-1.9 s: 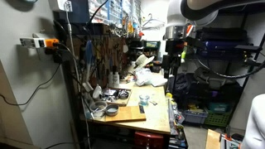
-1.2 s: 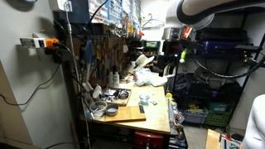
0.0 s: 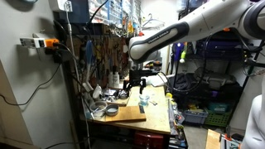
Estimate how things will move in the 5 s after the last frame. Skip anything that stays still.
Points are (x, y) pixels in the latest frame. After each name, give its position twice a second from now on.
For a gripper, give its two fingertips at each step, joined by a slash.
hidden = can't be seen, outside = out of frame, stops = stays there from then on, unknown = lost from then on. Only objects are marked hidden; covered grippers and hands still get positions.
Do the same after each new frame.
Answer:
round metal tin: (112, 110) (112, 110) (112, 110) (112, 110) (112, 110) (112, 109) (116, 102) (110, 97) (101, 99) (99, 101) (97, 104)
gripper: (141, 94)/(129, 96) (134, 97)/(122, 99) (132, 99)/(120, 102) (129, 106)/(117, 108) (125, 106)/(114, 108) (121, 108)/(117, 109) (123, 101)/(122, 101) (117, 96)/(117, 96) (109, 97)/(109, 97) (105, 100)/(105, 100) (104, 103)/(102, 103)

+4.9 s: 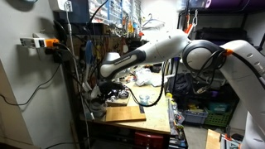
round metal tin: (96, 104) (97, 106) (98, 108) (99, 109) (99, 109) (99, 109) (98, 108) (98, 106) (106, 106) (120, 106) (131, 107)
clear plastic bowl: (99, 109) (99, 109) (99, 109) (99, 109) (99, 109) (99, 109) (98, 108) (98, 106) (106, 106) (121, 106) (132, 107)
gripper: (104, 103)/(103, 103) (107, 101)/(98, 101) (112, 99)/(99, 100) (115, 101)/(103, 102) (115, 102)/(103, 104) (110, 105)/(106, 105) (108, 104)/(107, 104) (107, 100)/(106, 100) (115, 101)/(114, 102) (129, 101)/(128, 101) (140, 102)/(139, 103)

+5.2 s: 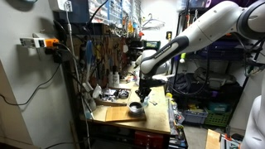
small clear blue cup: (144, 100) (144, 100) (144, 100) (144, 100) (144, 100) (144, 100) (143, 100) (141, 98) (137, 93) (136, 94) (135, 95)
gripper: (142, 102)/(142, 102) (142, 103)/(141, 103) (143, 102)/(140, 103) (147, 95)/(139, 95) (154, 93)/(144, 92) (153, 96)/(144, 95) (149, 99)/(145, 98) (146, 97)/(145, 97) (142, 91)/(141, 91) (136, 88)/(134, 87) (137, 91)/(136, 91)

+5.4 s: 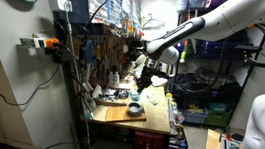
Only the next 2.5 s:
small clear blue cup: (135, 96) (135, 102) (134, 104) (134, 106) stops
gripper: (140, 93)/(139, 93) (141, 99)/(139, 98) (140, 100)/(139, 100) (138, 102)/(137, 102) (138, 101)/(133, 101) (140, 96)/(131, 96)

